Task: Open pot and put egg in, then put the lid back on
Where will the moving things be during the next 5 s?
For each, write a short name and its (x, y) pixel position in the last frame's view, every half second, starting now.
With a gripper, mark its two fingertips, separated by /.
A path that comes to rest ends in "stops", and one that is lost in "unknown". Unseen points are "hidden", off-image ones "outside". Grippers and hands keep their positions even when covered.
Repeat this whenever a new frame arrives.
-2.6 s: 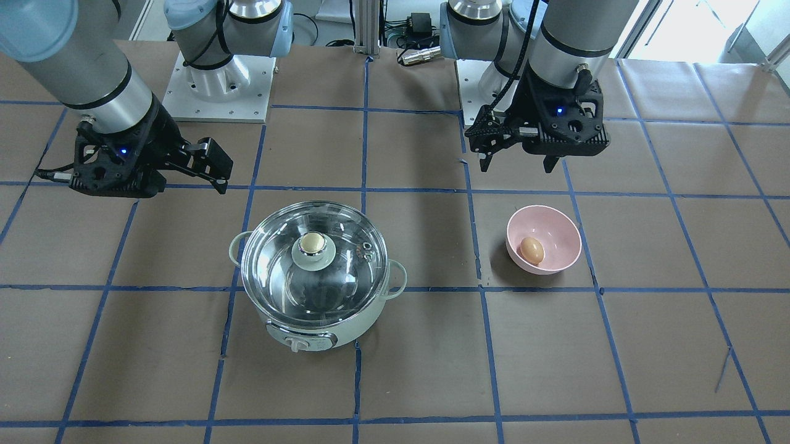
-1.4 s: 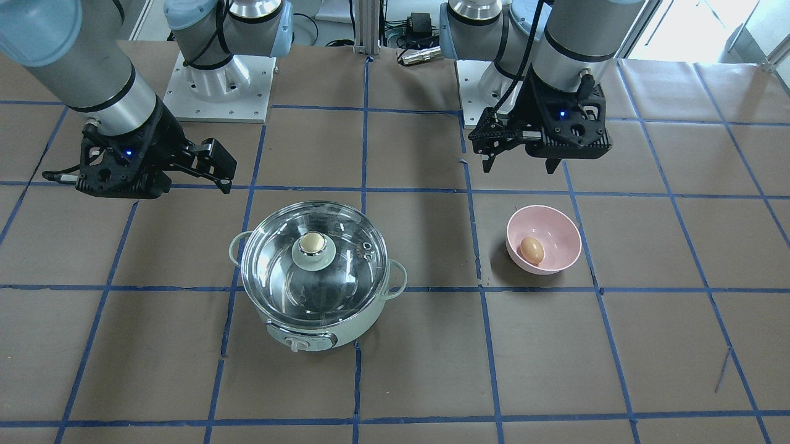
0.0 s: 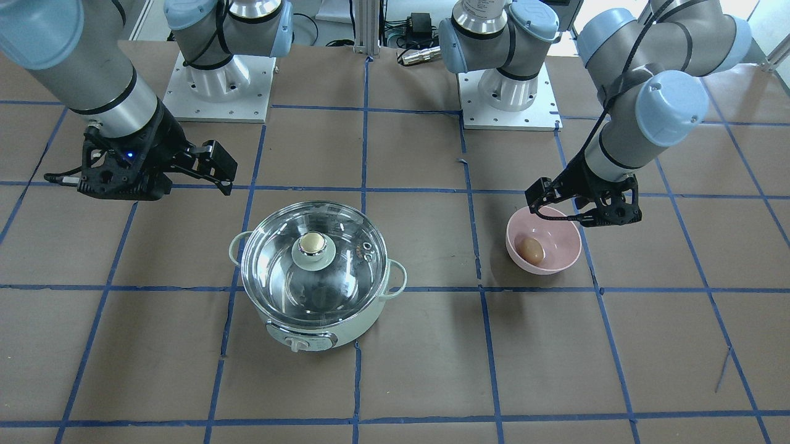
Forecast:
robot's left gripper: (574, 205)/(532, 209) (566, 228)/(526, 232) (559, 233)/(520, 235) (556, 234)/(517, 236) (556, 236)/(518, 238) (556, 235)/(517, 237) (556, 234)/(518, 237) (555, 234)/(518, 237) (557, 240)/(520, 243) (558, 245)/(521, 248) (559, 248)/(522, 251)
robot's right gripper: (229, 191)/(174, 189) (229, 191)/(174, 189) (229, 191)/(174, 189) (229, 191)/(174, 189) (229, 191)/(174, 190) (229, 191)/(174, 190) (229, 191)/(173, 190) (230, 196)/(175, 193) (287, 219)/(232, 216) (342, 238)/(288, 237) (344, 244)/(292, 244)

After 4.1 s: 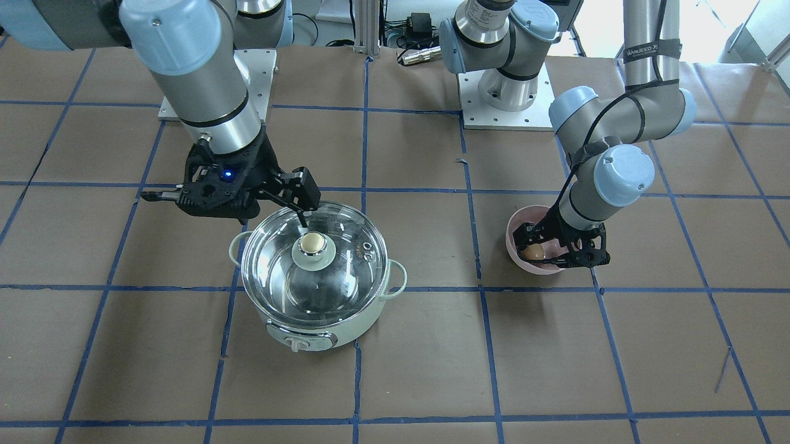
glass pot lid: (314, 261) (314, 261) (314, 261) (311, 263) (308, 264) (283, 255) (249, 242) (216, 231) (187, 229) (157, 226) (145, 226)
brown egg: (535, 250) (536, 252) (537, 254) (540, 255) (544, 256) (547, 257) (550, 257) (550, 258) (536, 262) (522, 265) (418, 268)
robot's left gripper: (558, 242)/(521, 246) (558, 246)/(521, 249) (560, 249)/(523, 252) (559, 251)/(523, 258) (555, 251)/(526, 258) (550, 253)/(531, 257) (551, 253)/(532, 258) (559, 256)/(540, 260) (566, 246)/(545, 251) (538, 259)/(513, 260) (434, 279)/(407, 277)
robot's right gripper: (304, 223)/(248, 220) (345, 241)/(292, 239) (343, 244)/(292, 245) (338, 245)/(294, 245) (325, 247)/(297, 247) (296, 246)/(266, 244) (248, 225)/(217, 223) (234, 209)/(203, 208) (192, 207)/(161, 207) (164, 206)/(133, 206) (153, 206)/(122, 207)

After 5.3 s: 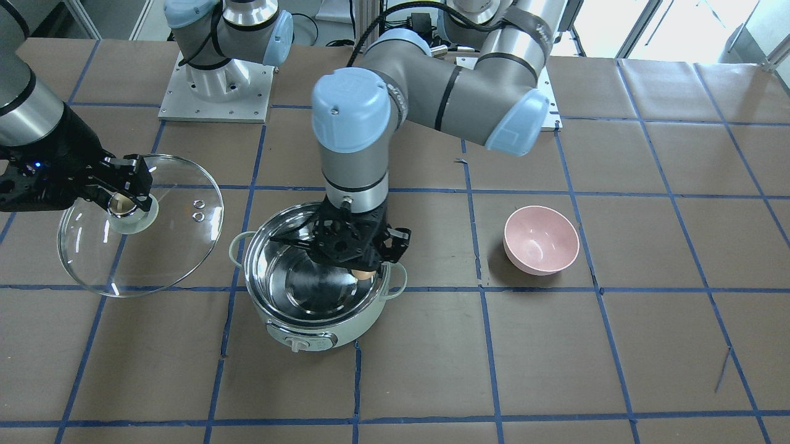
glass pot lid: (141, 226) (132, 225) (124, 225) (137, 226) (176, 229) (214, 232) (246, 238) (272, 245) (299, 253) (313, 257) (313, 258)
brown egg: (362, 270) (347, 267) (333, 264) (330, 265) (342, 272) (354, 278) stops
robot's left gripper: (381, 270)/(354, 265) (338, 266)/(315, 260) (337, 271)/(315, 264) (344, 266)/(312, 256) (368, 216)/(319, 204) (461, 154)/(406, 150) (513, 178)/(456, 175) (533, 182)/(474, 178) stops
robot's right gripper: (149, 206)/(118, 208) (128, 207)/(98, 209) (127, 206)/(96, 208) (127, 206)/(96, 208) (133, 207)/(103, 208) (196, 210)/(166, 209) (292, 223)/(262, 223) (319, 235)/(291, 236) (326, 235)/(298, 237) stops

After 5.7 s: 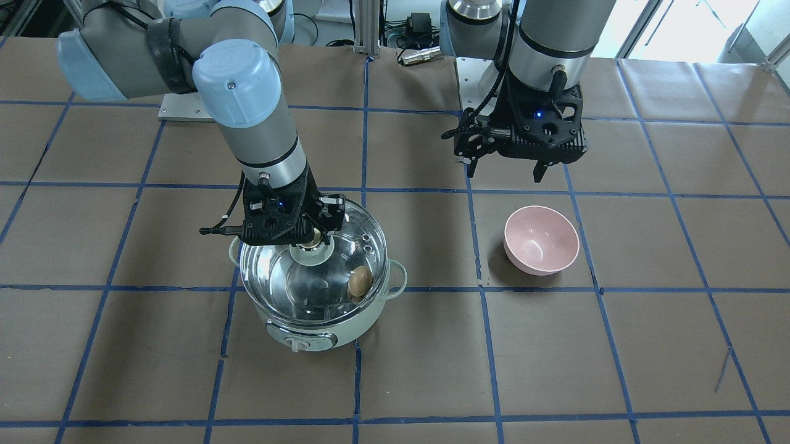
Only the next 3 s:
robot's right gripper: (327, 240)/(299, 242) (328, 243)/(296, 245) (326, 245)/(286, 247) (283, 243)/(226, 241) (249, 208)/(191, 203) (253, 199)/(196, 194) (255, 198)/(198, 194)

